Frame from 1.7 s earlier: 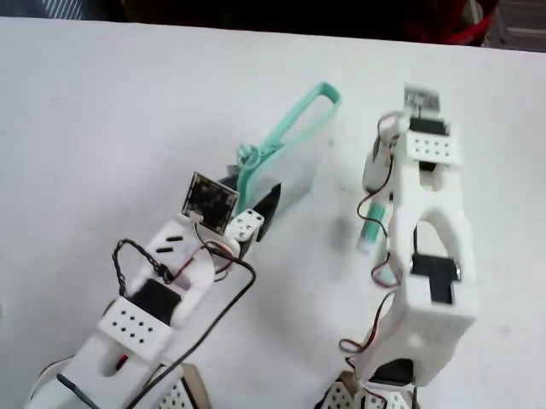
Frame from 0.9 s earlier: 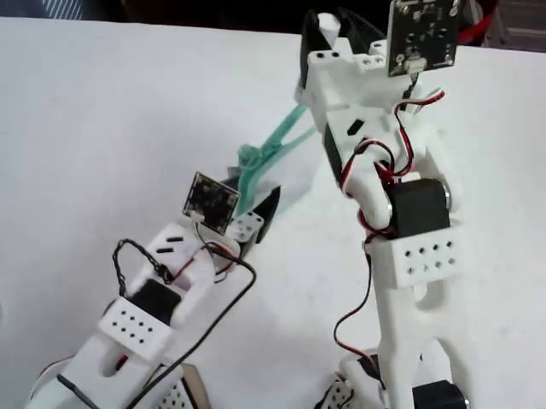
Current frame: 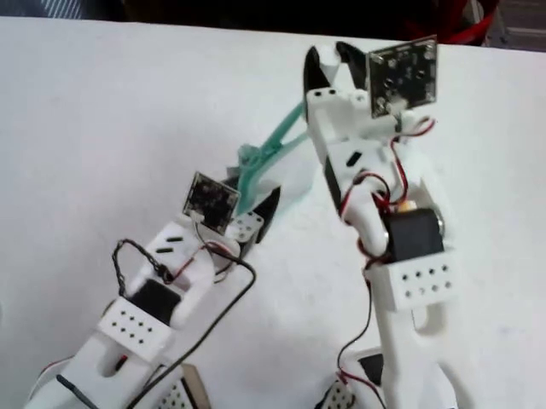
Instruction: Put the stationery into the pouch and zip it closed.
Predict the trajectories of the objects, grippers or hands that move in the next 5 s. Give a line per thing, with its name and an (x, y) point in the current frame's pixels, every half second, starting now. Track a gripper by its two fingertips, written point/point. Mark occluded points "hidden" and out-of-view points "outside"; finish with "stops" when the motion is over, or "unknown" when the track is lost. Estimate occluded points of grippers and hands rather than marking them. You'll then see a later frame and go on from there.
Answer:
yellow pen: (404, 240) hidden hidden (405, 241) (405, 246) (404, 248) (408, 191) (388, 99) (322, 82) (292, 99) (287, 139)
right gripper: (312, 46)/(338, 42) (310, 63)/(352, 56) (328, 94)/(380, 89) (404, 177)/(445, 183) (401, 213)/(427, 218) (394, 210)/(410, 214) (399, 155)/(413, 156) (376, 75)/(391, 73) (306, 55)/(321, 49) (302, 64)/(323, 57) (342, 93)/(371, 88)

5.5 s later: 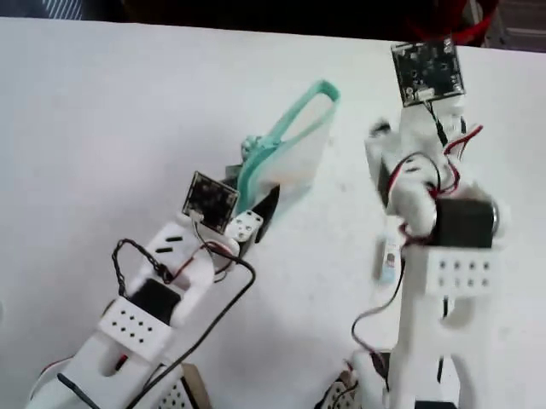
white and pale blue eraser: (388, 261) (388, 261) (388, 261) (388, 259) (391, 190) (362, 102) (316, 74) (320, 79) (325, 84) (322, 86) hidden
right gripper: (381, 122)/(420, 118) (379, 209)/(415, 210) (373, 247)/(408, 249) (375, 247)/(400, 250) (379, 178)/(403, 179) (346, 88)/(374, 83) (299, 60)/(326, 51) (304, 71)/(331, 63) (309, 81)/(337, 74) (307, 70)/(327, 66) (285, 80)/(298, 76)

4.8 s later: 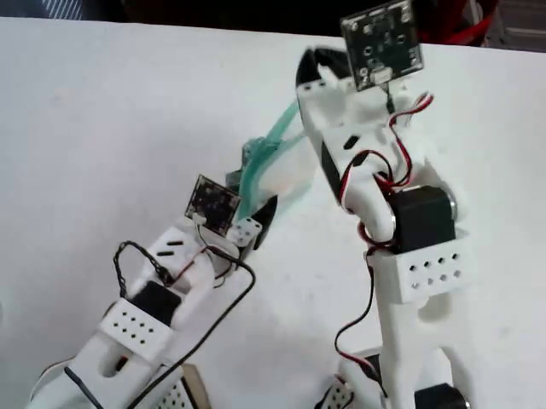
translucent zip pouch with mint trim: (284, 162) (284, 162) (284, 161) (282, 160) (280, 158) (279, 158) (278, 158) (277, 156) (277, 154) (275, 154) (255, 144)
yellow pen: (282, 183) hidden hidden hidden hidden hidden hidden (279, 173) stops
left gripper: (277, 194)/(245, 183) (277, 194)/(245, 183) (277, 194)/(245, 183) (275, 192)/(243, 181) (271, 185)/(243, 175) (265, 176)/(246, 168) (260, 167)/(248, 161) (268, 161)/(248, 159) (270, 157)/(248, 156) (267, 156)/(246, 155) (247, 147)/(228, 147)
right gripper: (309, 49)/(317, 48) (250, 127)/(270, 118) (245, 142)/(262, 134) (247, 140)/(257, 135) (249, 138)/(255, 133) (249, 134)/(256, 130) (250, 130)/(257, 126) (276, 90)/(283, 86) (285, 67)/(292, 63) (323, 53)/(353, 47) (400, 72)/(466, 65)

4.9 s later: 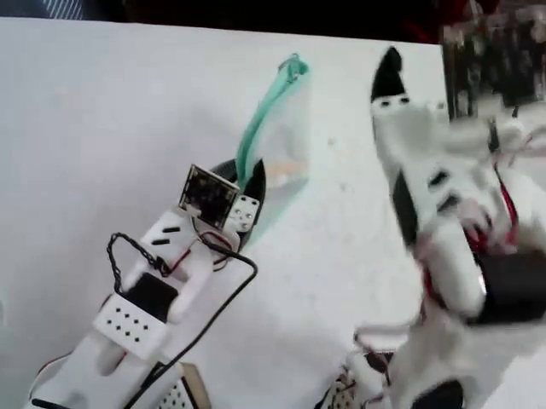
translucent zip pouch with mint trim: (272, 154) (184, 105) (272, 93) (305, 160) (299, 187) (290, 216) (286, 228) (286, 228) (286, 228) (290, 220) (295, 210)
green and white highlighter: hidden hidden hidden hidden (270, 168) (263, 190) (260, 199) (260, 199) (260, 199) (262, 196) (265, 194)
yellow pen: (276, 170) hidden hidden hidden (295, 182) (287, 210) (284, 222) (284, 222) (284, 222) (289, 215) (296, 207)
white and pale blue eraser: hidden hidden hidden hidden (289, 161) (285, 185) (283, 194) (283, 194) (283, 194) (284, 189) (285, 183)
long white pen: hidden hidden hidden hidden (265, 178) (256, 201) (252, 210) (252, 210) (252, 210) (257, 209) (263, 208)
left gripper: (261, 158)/(241, 158) (189, 107)/(179, 105) (276, 74)/(285, 80) (357, 160)/(360, 177) (339, 177)/(340, 213) (288, 160)/(250, 139) (238, 167)/(195, 133) (189, 191)/(162, 172) (139, 216)/(130, 211) (136, 218)/(130, 216) (143, 215)/(138, 213)
right gripper: (392, 47)/(467, 37) (431, 170)/(461, 177) (404, 222)/(427, 227) (407, 223)/(429, 228) (418, 227)/(438, 233) (418, 227)/(438, 233) (405, 219)/(427, 225) (384, 207)/(409, 211) (363, 195)/(390, 198) (368, 177)/(390, 179) (380, 157)/(393, 160)

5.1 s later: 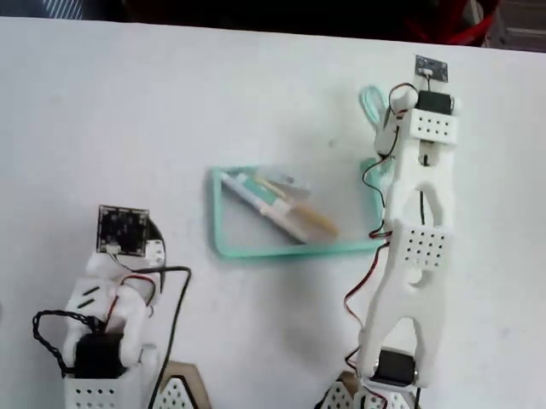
left gripper: (145, 214)/(139, 212) (136, 198)/(131, 197) (130, 186)/(126, 186) (133, 192)/(129, 192) (140, 208)/(135, 207) (154, 247)/(148, 245) (162, 275)/(156, 273) stops
right gripper: (382, 153)/(394, 156) (377, 155)/(396, 155) (376, 173)/(396, 171) (382, 213)/(389, 213) (373, 214)/(379, 214) (360, 253)/(367, 252) (356, 280)/(363, 279) stops

